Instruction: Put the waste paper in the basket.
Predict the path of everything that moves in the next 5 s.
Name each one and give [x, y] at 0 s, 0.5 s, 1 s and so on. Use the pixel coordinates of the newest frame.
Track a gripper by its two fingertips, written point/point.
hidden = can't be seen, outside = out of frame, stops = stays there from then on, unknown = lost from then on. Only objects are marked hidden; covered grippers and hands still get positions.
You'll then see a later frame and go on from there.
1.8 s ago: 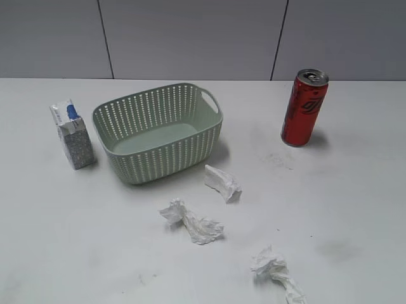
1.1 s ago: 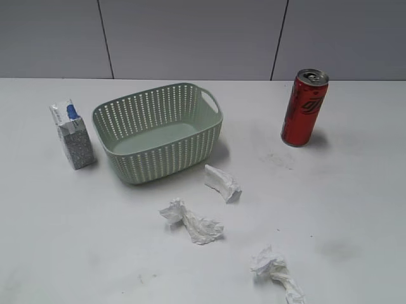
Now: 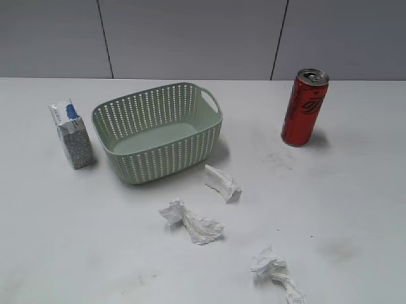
long twisted white tissue: [277, 273] [277, 273] [277, 273] [277, 273] [277, 273] [277, 273] [277, 273] [202, 149] [128, 64] [134, 97] [142, 122]
robot's right gripper: outside outside outside [332, 266]/[367, 249] [275, 298]/[308, 274] outside/[300, 286] [285, 297]/[285, 296] [218, 181]/[218, 181] [117, 72]/[117, 72] [132, 118]/[155, 106] [136, 112]/[170, 104]

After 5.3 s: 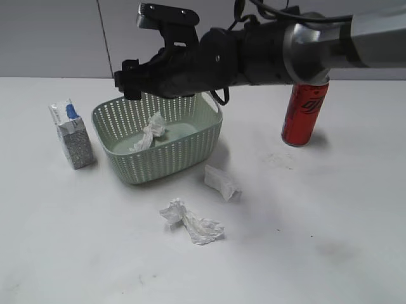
small folded white tissue: [223, 183] [223, 183] [223, 183] [223, 183] [223, 183] [223, 183] [222, 183] [223, 177] [224, 168] [207, 90] [175, 34]
robot's right gripper: [125, 86]/[162, 86] [132, 82]/[167, 75] [164, 74]/[199, 62] [211, 102]/[247, 84] [241, 155]/[277, 136] [213, 179]/[241, 159] [216, 174]/[243, 158] [214, 190]/[240, 174] [227, 188]/[231, 185] [225, 106]/[225, 106] [163, 14]/[163, 14]

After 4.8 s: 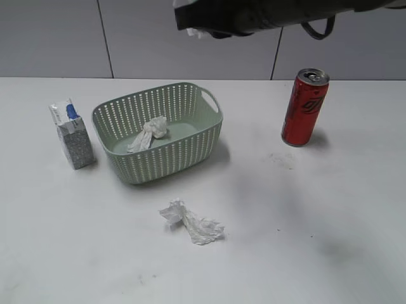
small folded white tissue: [191, 16] [150, 60] [144, 141] [143, 148] stops
crumpled bow-shaped white tissue: [192, 222] [192, 222] [192, 222] [192, 222] [192, 222] [192, 222] [194, 224] [196, 226] [186, 178] [166, 91] [159, 87]
robot's right gripper: [194, 19]/[194, 19] [150, 66]/[150, 65] [137, 105]/[169, 91] [143, 100]/[176, 86] [183, 192]/[213, 170] [183, 233]/[207, 204] [181, 239]/[202, 214] [195, 238]/[203, 228] [195, 196]/[197, 194] [152, 65]/[154, 63] [149, 84]/[166, 77]

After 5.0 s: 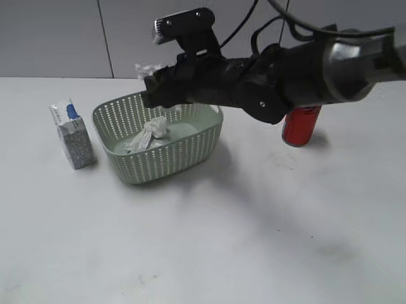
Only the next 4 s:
crumpled bow-shaped white tissue: [159, 87] [142, 123] [134, 138] stops
robot's right gripper: [149, 84]/[166, 77] [140, 102]/[169, 90] [194, 28]/[229, 22] [324, 34]/[360, 34] [382, 61]/outside outside outside outside outside

